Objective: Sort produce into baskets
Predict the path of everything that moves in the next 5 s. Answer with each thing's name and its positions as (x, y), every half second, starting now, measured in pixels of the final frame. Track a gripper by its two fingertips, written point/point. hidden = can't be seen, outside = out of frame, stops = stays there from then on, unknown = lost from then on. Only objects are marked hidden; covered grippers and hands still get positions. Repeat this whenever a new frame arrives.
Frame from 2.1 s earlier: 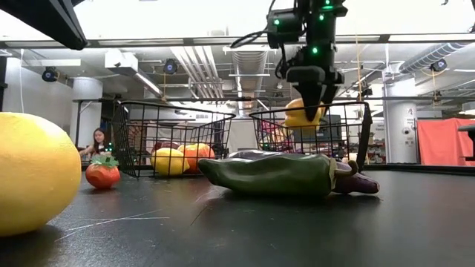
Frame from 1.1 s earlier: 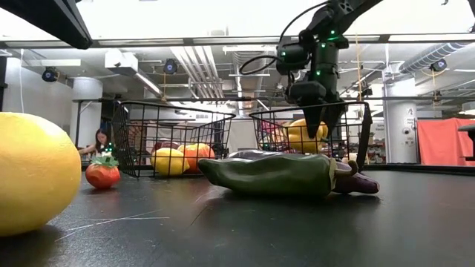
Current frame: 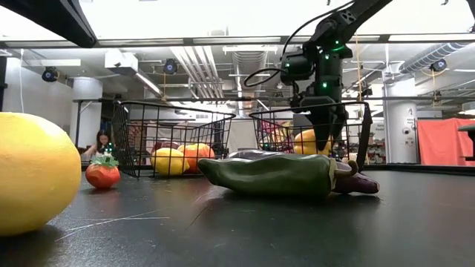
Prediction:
left gripper: (90, 47)/(96, 42) (90, 50)/(96, 45) (91, 50)/(96, 45) outside outside (81, 54)/(100, 40) (18, 77)/(59, 49) outside outside outside outside
right gripper: (321, 150)/(331, 146) (315, 141)/(327, 141) (304, 102)/(318, 106) (295, 41)/(304, 61) (292, 16)/(298, 42) (293, 31)/(298, 48) (286, 27)/(291, 37) (287, 25)/(290, 35) stops

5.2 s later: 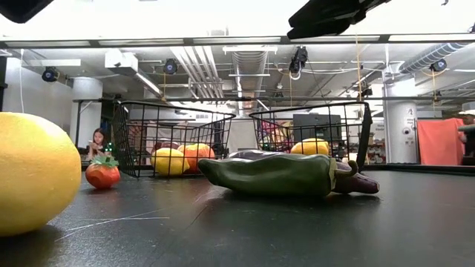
dark green avocado: hidden hidden hidden hidden hidden (99, 23) (130, 62) (152, 98) (146, 125) (154, 159) (152, 161)
left gripper: outside outside outside outside outside (100, 13)/(122, 19) (132, 60)/(140, 61) (156, 102)/(153, 99) (148, 120)/(147, 116) (155, 112)/(153, 107) (170, 70)/(169, 67)
right gripper: (289, 23)/(288, 36) (289, 23)/(288, 36) (292, 20)/(287, 35) (292, 20)/(287, 35) (291, 19)/(287, 35) (291, 20)/(288, 36) (294, 27)/(292, 44) (296, 32)/(296, 51) (295, 31)/(296, 53) (296, 32)/(300, 58) (299, 47)/(310, 77)

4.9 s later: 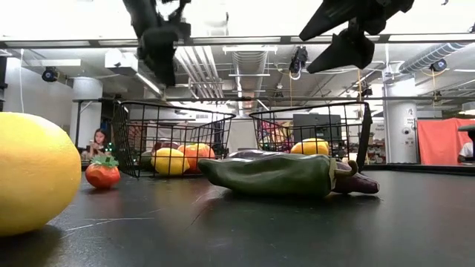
purple eggplant: (300, 171) (300, 171) (300, 171) (300, 171) (302, 171) (305, 170) (302, 163) (278, 119) (268, 71) (296, 88) (318, 115)
left gripper: (170, 86)/(166, 84) (170, 23)/(177, 15) outside outside outside outside outside outside outside outside outside
right gripper: (301, 39)/(309, 71) (291, 82)/(310, 102) (277, 125)/(299, 128) (279, 147)/(298, 144) (274, 163)/(291, 158) (271, 177)/(286, 170) (271, 170)/(284, 164) (256, 126)/(268, 121) (255, 77)/(265, 73) (287, 92)/(295, 89) (308, 118)/(315, 114)

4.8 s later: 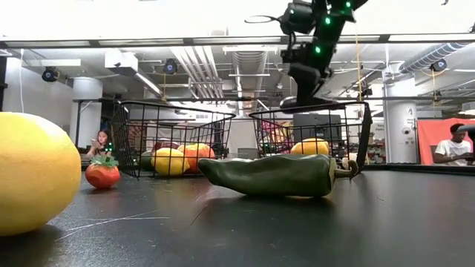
purple eggplant: (311, 105) (325, 126) (324, 131) (324, 137) (321, 164) stops
left gripper: outside outside outside outside outside outside (115, 64)/(118, 59) (106, 113)/(114, 107) (101, 148)/(112, 142) (101, 161)/(109, 153) (102, 167)/(108, 158)
right gripper: (302, 108)/(310, 105) (315, 129)/(321, 125) (315, 133)/(321, 130) (314, 134)/(320, 130) (312, 135)/(320, 131) (310, 120)/(318, 115) (295, 67)/(305, 72) (299, 47)/(307, 55) (304, 50)/(312, 57) (305, 57)/(313, 64) (306, 59)/(314, 67)

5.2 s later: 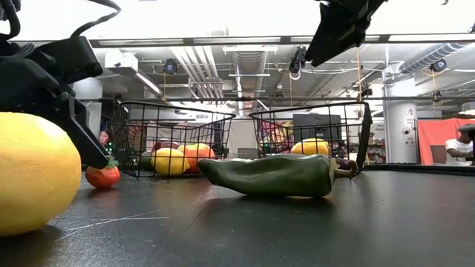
red strawberry with green leaves: (103, 173) (104, 173) (107, 173) (114, 173) (122, 173) (128, 174) (134, 174) (140, 166) (147, 125) (155, 78) (150, 111)
left gripper: (102, 167)/(108, 159) (103, 166)/(109, 159) (105, 165)/(111, 159) (110, 156)/(116, 150) (115, 146)/(121, 141) (123, 173)/(126, 157) (130, 192)/(130, 171) (133, 181)/(133, 163) (142, 136)/(140, 122) (154, 85)/(150, 76) (148, 116)/(145, 110)

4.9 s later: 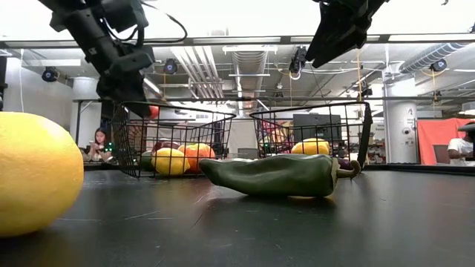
red strawberry with green leaves: (150, 111) (150, 112) (141, 157) (141, 167) stops
left gripper: (148, 116)/(145, 110) (148, 116)/(145, 111) (150, 115)/(142, 116) (156, 73)/(158, 64) (145, 35)/(143, 18) (162, 40)/(163, 23) (175, 33)/(182, 25) (172, 39)/(179, 32) stops
right gripper: (306, 59)/(314, 67) (307, 59)/(315, 68) (307, 59)/(315, 68) (314, 55)/(319, 69) (338, 34)/(338, 62) (437, 40)/(423, 70) (474, 104)/(474, 100) (474, 125)/(474, 120) (474, 153)/(474, 145) (474, 171)/(474, 159) (474, 171)/(474, 159)

